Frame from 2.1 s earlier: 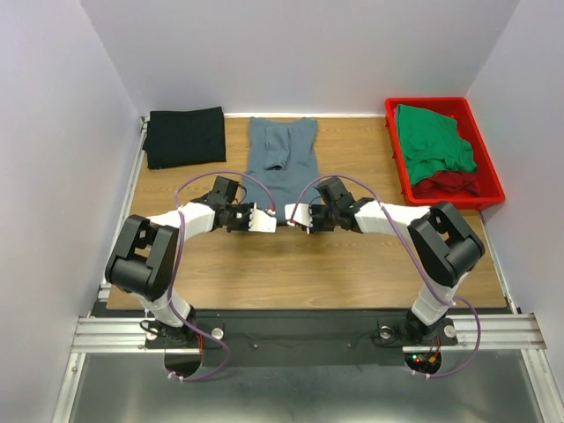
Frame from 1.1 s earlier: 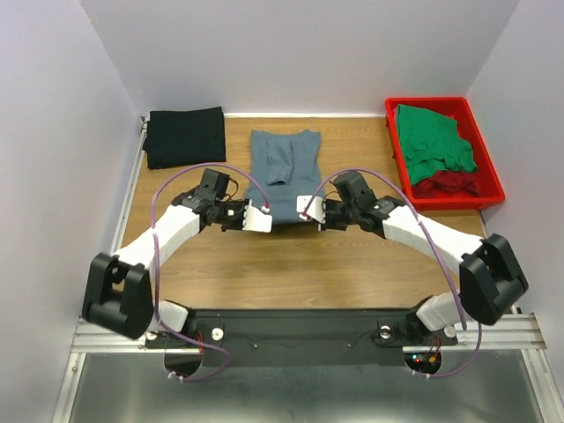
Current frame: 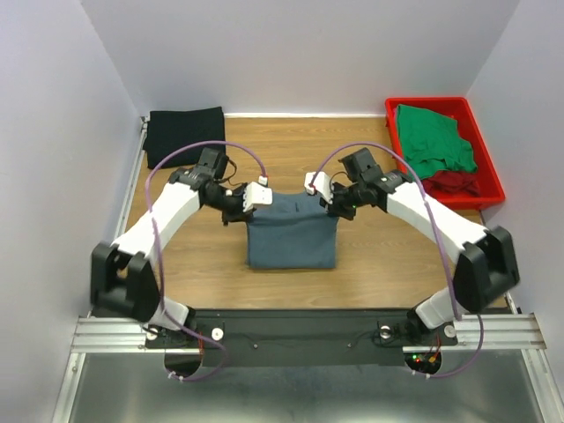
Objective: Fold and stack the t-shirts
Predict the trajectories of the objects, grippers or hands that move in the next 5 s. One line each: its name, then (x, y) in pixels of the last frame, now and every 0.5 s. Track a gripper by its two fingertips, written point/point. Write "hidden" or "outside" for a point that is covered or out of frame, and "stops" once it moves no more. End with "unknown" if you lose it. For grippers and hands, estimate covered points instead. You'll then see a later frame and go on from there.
blue-grey t-shirt: (292, 231) (288, 236) (288, 255) (288, 255) (288, 255) (288, 255) (287, 254) (287, 247) (288, 244) stops
left gripper: (249, 219)/(250, 216) (250, 224)/(252, 221) (250, 246)/(252, 242) (265, 234)/(269, 226) (284, 243)/(291, 231) (287, 245)/(293, 233) (289, 236)/(291, 231) (289, 215)/(290, 212) (290, 212)/(291, 208) stops
right gripper: (334, 216)/(332, 212) (322, 224)/(320, 221) (322, 240)/(321, 236) (304, 202)/(316, 201) (297, 200)/(307, 204) (294, 204)/(304, 209) (295, 205)/(303, 210) (297, 207)/(305, 210) (298, 206)/(306, 209) (313, 187)/(321, 187) (317, 196)/(325, 197)

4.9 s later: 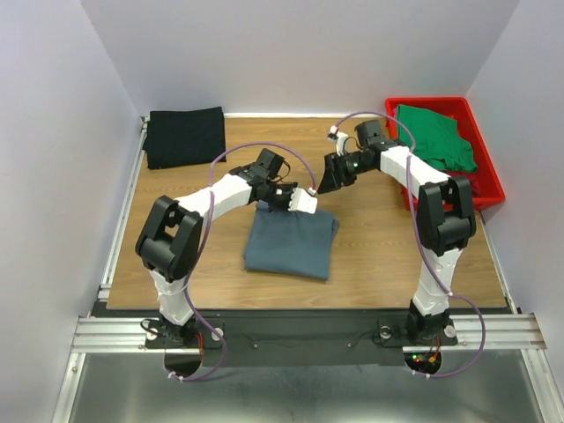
blue-grey t-shirt: (291, 241) (291, 241) (291, 241) (291, 241) (294, 238) (302, 229) (303, 218) (303, 218) (301, 214) (300, 211) (298, 207)
left gripper: (291, 212)/(293, 208) (279, 199)/(285, 193) (270, 209)/(276, 205) (267, 212)/(272, 210) (268, 211)/(271, 209) (267, 209)/(271, 207) (252, 186)/(261, 183) (280, 203)/(285, 199) (283, 196)/(287, 193) (285, 221)/(288, 219) (279, 214)/(282, 211)
right gripper: (317, 192)/(325, 193) (317, 208)/(324, 208) (320, 214)/(327, 214) (324, 215)/(329, 215) (328, 209)/(332, 210) (332, 200)/(336, 201) (326, 187)/(336, 185) (314, 194)/(321, 195) (314, 189)/(319, 192) (307, 226)/(312, 232) (310, 215)/(315, 220)

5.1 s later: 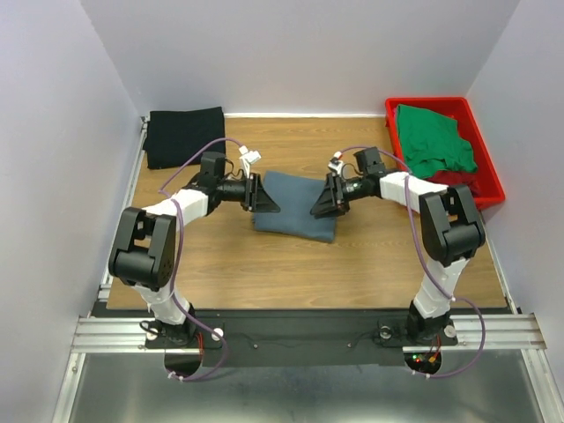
blue-grey t-shirt: (297, 206) (297, 205) (302, 204) (302, 203) (303, 203) (304, 202) (308, 201) (308, 200) (307, 199) (305, 198) (300, 194)
left gripper: (278, 212)/(281, 210) (271, 227)/(275, 225) (232, 195)/(239, 189) (203, 187)/(213, 177) (199, 188)/(209, 180) (211, 193)/(220, 187) (240, 200)/(248, 190) (262, 209)/(256, 188) (271, 207)/(265, 188) (271, 198)/(269, 188) (267, 182)/(267, 178)
right gripper: (310, 213)/(316, 218) (315, 225)/(319, 229) (316, 202)/(324, 201) (264, 223)/(272, 223) (265, 229)/(272, 228) (267, 229)/(272, 228) (272, 218)/(276, 217) (274, 212)/(278, 211) (273, 206)/(278, 205) (271, 203)/(276, 203) (267, 203)/(279, 201)

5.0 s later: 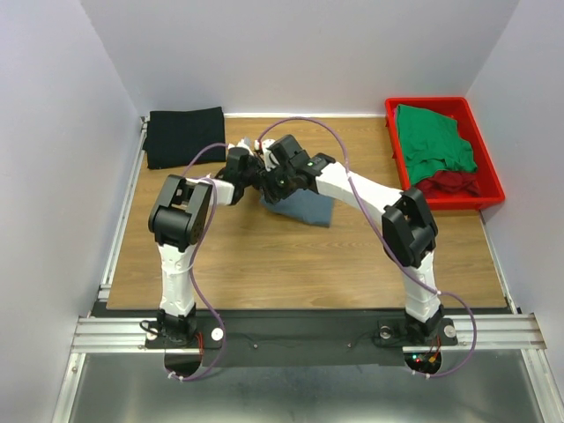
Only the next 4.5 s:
blue-grey t-shirt: (300, 194) (263, 163) (231, 135) (228, 125) (219, 115) (202, 118) (193, 133) (188, 136) stops
left gripper: (267, 182)/(267, 178) (240, 150)/(242, 147) (217, 122)/(220, 120) (218, 114)/(222, 112) (210, 107)/(214, 105) (187, 109)/(190, 107) (174, 130)/(178, 127) (162, 125)/(174, 125) (143, 115)/(158, 116) (181, 157)/(199, 163)
right gripper: (267, 203)/(279, 201) (290, 196)/(305, 192) (308, 191)/(326, 184) (308, 191)/(326, 184) (307, 192)/(326, 184) (307, 193)/(325, 186) (305, 196)/(323, 189) (305, 196)/(323, 189) (315, 191)/(334, 184) (356, 200)/(378, 197)

